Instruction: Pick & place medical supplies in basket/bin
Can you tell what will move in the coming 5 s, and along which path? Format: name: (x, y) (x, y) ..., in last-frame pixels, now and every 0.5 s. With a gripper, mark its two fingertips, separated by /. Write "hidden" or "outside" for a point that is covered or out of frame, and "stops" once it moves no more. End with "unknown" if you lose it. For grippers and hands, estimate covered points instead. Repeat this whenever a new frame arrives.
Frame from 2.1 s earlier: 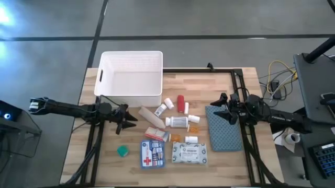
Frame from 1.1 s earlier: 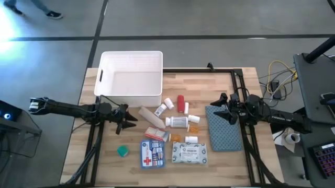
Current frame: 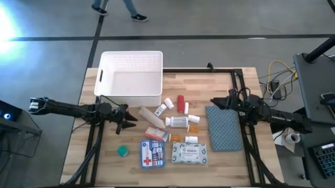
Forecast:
small white pill bottle: (194, 119) (194, 119) (194, 119) (194, 119) hidden hidden hidden hidden hidden hidden (133, 77)
large white medicine bottle: (177, 122) (177, 122) (177, 122) (177, 122) (177, 122) (175, 121) (172, 119) (170, 117) stops
robot's right gripper: (213, 98)/(210, 99) (216, 88)/(213, 92) (212, 92)/(209, 93) (203, 119)/(210, 113) (195, 120)/(200, 112) (195, 123)/(199, 115) (194, 121)/(196, 115) (188, 122)/(190, 117) (153, 114)/(155, 108) (141, 78)/(146, 74) (138, 81)/(143, 74)

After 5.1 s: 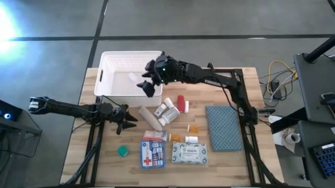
robot's left gripper: (138, 121)/(137, 126) (138, 122)/(137, 125) (132, 132)/(130, 134) (116, 142)/(112, 144) (104, 141)/(101, 145) (103, 150)/(97, 154) (101, 160)/(98, 165) (106, 162)/(103, 168) (127, 155)/(126, 161) (129, 148)/(125, 158) (126, 148)/(121, 157)
robot's right gripper: (138, 84)/(143, 76) (145, 98)/(148, 88) (141, 103)/(146, 95) (140, 109)/(145, 101) (141, 109)/(147, 100) (144, 107)/(148, 97) (144, 102)/(148, 93) (151, 102)/(154, 93) (152, 101)/(154, 90) (152, 98)/(155, 88) (154, 97)/(156, 87)

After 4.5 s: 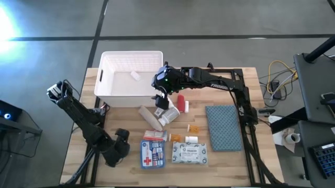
green-lidded jar: hidden hidden hidden hidden (122, 120) hidden (135, 70) (125, 78) (116, 85) stops
robot's left gripper: (129, 148)/(125, 158) (126, 148)/(121, 157) (126, 147)/(122, 154) (120, 139)/(119, 143) (126, 93)/(129, 96) (129, 69)/(132, 72) (135, 66)/(137, 70) (127, 65)/(132, 72) (119, 62)/(125, 70) (115, 66)/(121, 74) (117, 68)/(123, 76)
robot's right gripper: (152, 98)/(155, 88) (154, 97)/(156, 87) (154, 97)/(156, 87) (155, 93)/(157, 83) (162, 82)/(165, 70) (167, 86)/(170, 75) (176, 95)/(180, 85) (182, 102)/(189, 95) (189, 111)/(197, 107) (184, 107)/(191, 106) (188, 108)/(193, 108)

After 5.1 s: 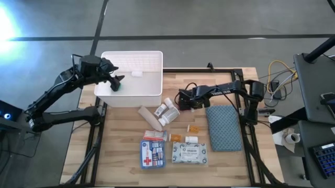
white gauze roll: (192, 107) hidden (157, 67) (143, 81) (142, 88) stops
orange pill bottle: (193, 129) (193, 129) (193, 129) (193, 129) (193, 129) hidden hidden hidden hidden hidden (179, 81)
robot's left gripper: (117, 68)/(123, 75) (116, 68)/(122, 75) (111, 67)/(117, 73) (104, 72)/(110, 77) (110, 74)/(116, 79) (117, 75)/(122, 81) (117, 75)/(122, 81) (118, 77)/(122, 83) (118, 77)/(122, 83) (119, 77)/(124, 83) (116, 75)/(121, 81)
robot's right gripper: (189, 109)/(194, 108) (182, 91)/(183, 91) (152, 70)/(153, 69) (144, 75)/(148, 71) (171, 91)/(177, 83) (190, 120)/(191, 111) (194, 131)/(197, 122) (192, 133)/(194, 124) (192, 133)/(193, 125) (187, 119)/(190, 116) (166, 74)/(171, 72)

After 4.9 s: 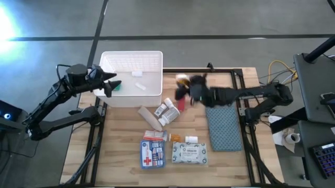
white gauze roll: (141, 86) (141, 86) (138, 87) (137, 87) (139, 86) (139, 86) (139, 86) (139, 86) (139, 86) (134, 88) (121, 92)
orange pill bottle: (183, 81) (163, 79) (153, 88) (158, 87) stops
red bandage roll: (181, 103) (181, 103) (181, 103) (181, 103) (181, 103) (187, 103) (187, 85) (170, 65) (147, 63) (143, 70) (142, 84)
robot's left gripper: (118, 75)/(122, 81) (110, 76)/(115, 82) (108, 74)/(113, 81) (114, 74)/(119, 81) (115, 74)/(120, 81) (115, 74)/(120, 81) (115, 74)/(120, 81) (115, 74)/(120, 81) (110, 74)/(116, 81) (111, 75)/(116, 82) (114, 75)/(119, 82)
robot's right gripper: (176, 81)/(181, 79) (143, 66)/(148, 63) (150, 69)/(158, 64) (179, 84)/(189, 82) (178, 102)/(186, 102) (183, 105)/(188, 105) (191, 88)/(193, 89) (167, 64)/(169, 65) (140, 63)/(142, 62) (141, 66)/(146, 64) (145, 67)/(151, 64)

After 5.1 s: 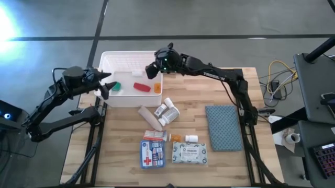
robot's left gripper: (114, 75)/(119, 82) (120, 71)/(125, 79) (121, 73)/(125, 81) (113, 82)/(115, 89) (111, 97)/(109, 102) (112, 99)/(110, 105) (118, 103)/(117, 108) (118, 100)/(118, 105) stops
robot's right gripper: (147, 67)/(153, 63) (151, 72)/(158, 67) (161, 96)/(168, 91) (173, 110)/(180, 105) (172, 123)/(179, 117) (176, 119)/(184, 117) (173, 107)/(179, 103) (169, 106)/(174, 102) (167, 107)/(172, 103) stops

